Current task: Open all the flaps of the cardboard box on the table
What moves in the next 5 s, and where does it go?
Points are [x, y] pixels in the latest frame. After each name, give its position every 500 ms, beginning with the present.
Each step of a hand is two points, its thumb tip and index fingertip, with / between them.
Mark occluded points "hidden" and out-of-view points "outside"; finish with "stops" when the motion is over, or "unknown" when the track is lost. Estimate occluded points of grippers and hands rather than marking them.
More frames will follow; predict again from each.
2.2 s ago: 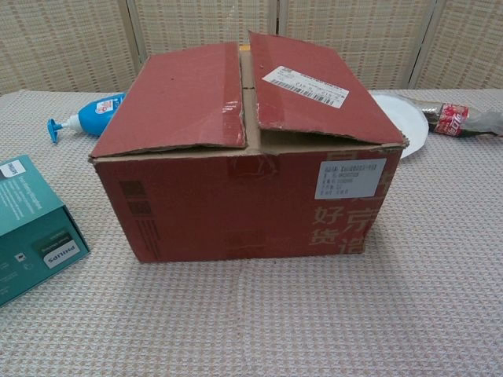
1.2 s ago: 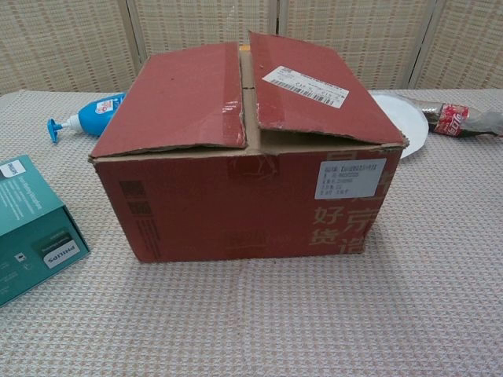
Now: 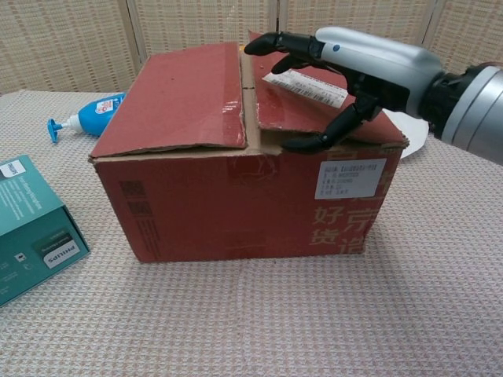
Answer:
red cardboard box: [248, 152] [248, 152] [248, 152] [248, 152] [248, 152] [248, 152] [248, 152] [248, 152] [243, 152] [235, 152] [233, 152]
left robot hand: outside outside outside outside [63, 90]/[109, 42] [207, 114]/[265, 69] [248, 126]/[287, 94] [238, 125]/[261, 107] [213, 86]/[225, 78] [139, 23]/[168, 24] outside
right robot hand: [283, 145]/[245, 50] [285, 123]/[260, 30] [374, 71]/[381, 0] outside outside outside outside outside outside outside outside

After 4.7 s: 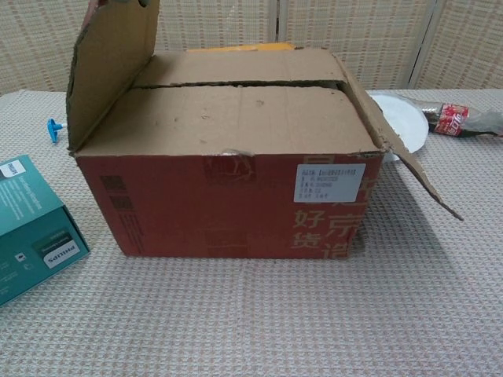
left robot hand: [104, 0]/[144, 5] outside outside [71, 38]/[89, 38] [61, 48]/[81, 47] [55, 51]/[74, 50] [48, 52]/[67, 52] [36, 49]/[59, 50] [32, 49]/[55, 50] [32, 48]/[55, 50] [31, 35]/[49, 38]
right robot hand: outside outside outside [385, 79]/[383, 6] [310, 83]/[291, 12] [283, 79]/[263, 10] [278, 26]/[261, 2] outside outside outside [364, 16]/[334, 0]

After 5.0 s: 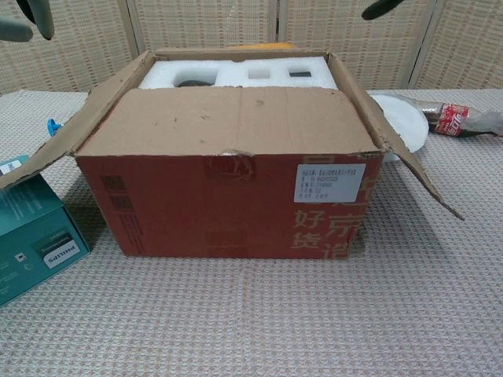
left robot hand: [31, 35]/[49, 38] [16, 35]/[39, 16] outside outside outside outside outside outside outside outside outside
right robot hand: [364, 16]/[334, 0] [394, 101]/[340, 32] [356, 112]/[308, 53] [328, 110]/[287, 64] [320, 95]/[284, 58] [319, 63]/[288, 39] [340, 20]/[312, 11] [391, 3]/[367, 2] [439, 1]/[412, 14] [482, 0]/[453, 19] [501, 0]/[475, 16]

